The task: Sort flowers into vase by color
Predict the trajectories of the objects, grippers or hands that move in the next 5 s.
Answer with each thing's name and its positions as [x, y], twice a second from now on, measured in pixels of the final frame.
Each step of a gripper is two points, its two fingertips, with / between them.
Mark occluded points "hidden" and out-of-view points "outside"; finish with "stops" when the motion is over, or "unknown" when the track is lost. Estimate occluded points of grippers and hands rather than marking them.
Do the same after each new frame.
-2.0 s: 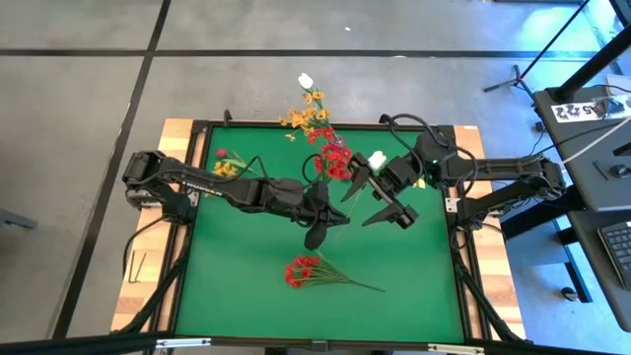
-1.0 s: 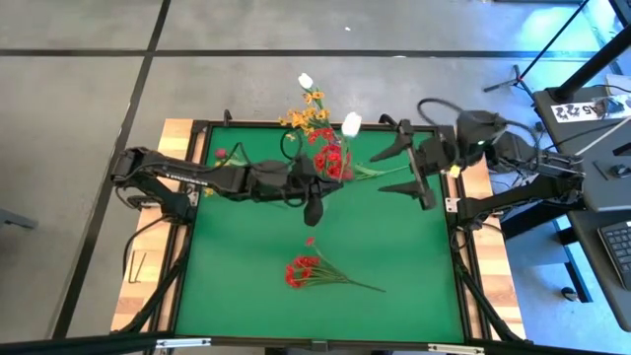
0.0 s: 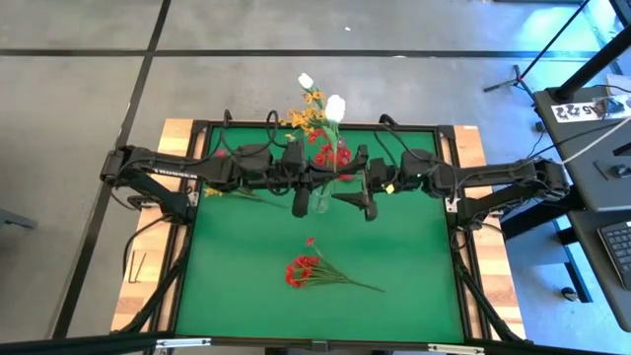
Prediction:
white tulip: [333, 139] [336, 141] [338, 143] [341, 129] [345, 103] [349, 77] [339, 84] [334, 93] [350, 97] [346, 97] [336, 100]
robot's left gripper: [337, 174]/[337, 174] [336, 177]/[336, 177] [336, 175]/[336, 175] [325, 165]/[326, 174] [301, 154]/[304, 163] [289, 138]/[294, 145] [284, 147]/[287, 153] stops
robot's right gripper: [332, 195]/[330, 174] [330, 182]/[330, 176] [330, 181]/[330, 180] [347, 162]/[347, 162] [362, 112]/[362, 112] [357, 105]/[357, 105] [340, 113]/[340, 113] [333, 121]/[333, 121] [342, 125]/[342, 125] [340, 122]/[340, 122] [336, 127]/[336, 127]

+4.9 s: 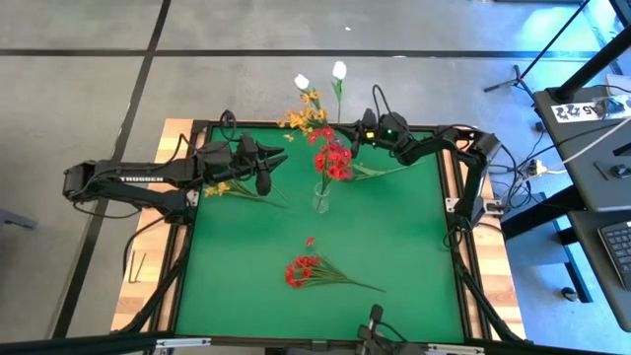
white tulip: [338, 100] [325, 104] [319, 105] [322, 105] stops
dark red tulip: [377, 171] [377, 171] [377, 171] [377, 171] [377, 171] [377, 171] [377, 171] [377, 171] [377, 171] [377, 171] [384, 159]
robot's right gripper: [336, 126]/[336, 126] [332, 132]/[332, 132] [331, 134]/[331, 133] [330, 137]/[332, 133] [328, 139]/[333, 130] [331, 140]/[336, 130] [344, 139]/[349, 127] [372, 169]/[376, 155] [385, 176]/[388, 163] [382, 180]/[384, 172] [381, 177]/[381, 176]

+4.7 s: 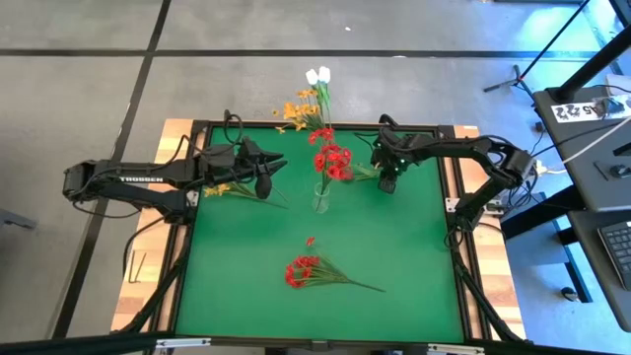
dark red tulip: [377, 171] [388, 152] [400, 133] [412, 114] [378, 159] [355, 168] [334, 169] [329, 167] [329, 170] [333, 177] [342, 192]
robot's right gripper: [382, 179]/[384, 175] [378, 174]/[378, 173] [381, 142]/[381, 142] [401, 135]/[401, 135] [367, 180]/[367, 180] [326, 181]/[326, 181] [320, 180]/[320, 180] [325, 179]/[325, 176] [328, 181]/[330, 168] [343, 175]/[347, 154] [381, 217]/[375, 189]

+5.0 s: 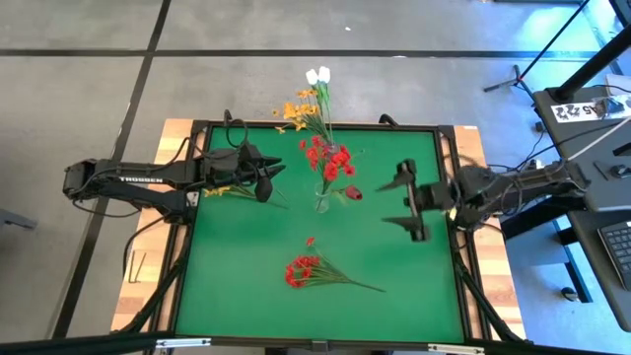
red flower bunch: [323, 271] [323, 271] [323, 271] [323, 271] [323, 269] [320, 255] [313, 226] [345, 183] stops
robot's left gripper: [282, 161]/[285, 167] [281, 161]/[284, 166] [281, 160]/[284, 166] [280, 162]/[284, 167] [280, 163]/[284, 169] [280, 163]/[284, 169] [280, 163]/[283, 168] [289, 171]/[290, 177] [309, 197]/[308, 211] [341, 197]/[344, 215] [342, 197]/[344, 207]
robot's right gripper: [381, 217]/[375, 189] [371, 256]/[367, 238] [354, 283]/[353, 267] [347, 284]/[347, 267] [353, 270]/[353, 261] [351, 257]/[351, 257] [343, 237]/[343, 237] [343, 210]/[343, 210] stops

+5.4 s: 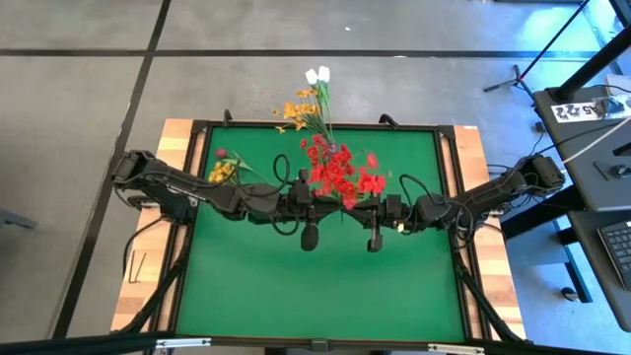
red flower bunch: [345, 184] [328, 178] [314, 171] [316, 161] [322, 158] [328, 169] [329, 178] [331, 182] stops
robot's left gripper: [343, 204]/[343, 204] [322, 191]/[322, 191] [312, 186]/[312, 186] [316, 174]/[316, 174] [320, 173]/[320, 173] [322, 174]/[323, 177] [320, 176]/[325, 190] [309, 181]/[316, 200] [266, 165]/[278, 181] [260, 180]/[272, 192] [253, 190]/[265, 198]
robot's right gripper: [341, 210]/[342, 209] [349, 217]/[349, 197] [384, 206]/[387, 187] [392, 211]/[392, 202] [386, 190]/[386, 188] stops

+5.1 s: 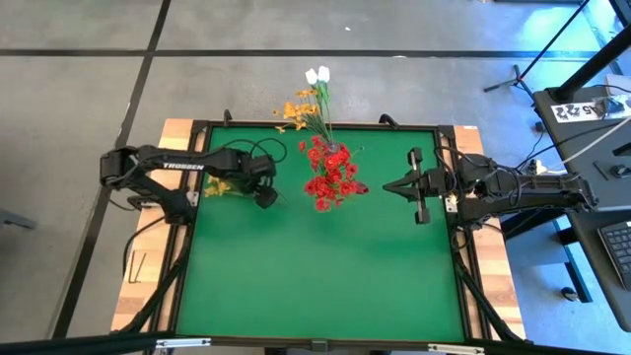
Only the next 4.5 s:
dark pink tulip: [248, 172] [248, 172] [248, 172] [249, 169] [248, 169] [259, 159] [265, 160] stops
robot's left gripper: [252, 189]/[263, 197] [247, 173]/[261, 176] [245, 171]/[259, 169] [246, 175]/[260, 173] [246, 172]/[257, 171] [261, 162]/[264, 161] [267, 161]/[267, 161] [269, 153]/[270, 153] [265, 161]/[270, 161] [267, 161]/[274, 161]

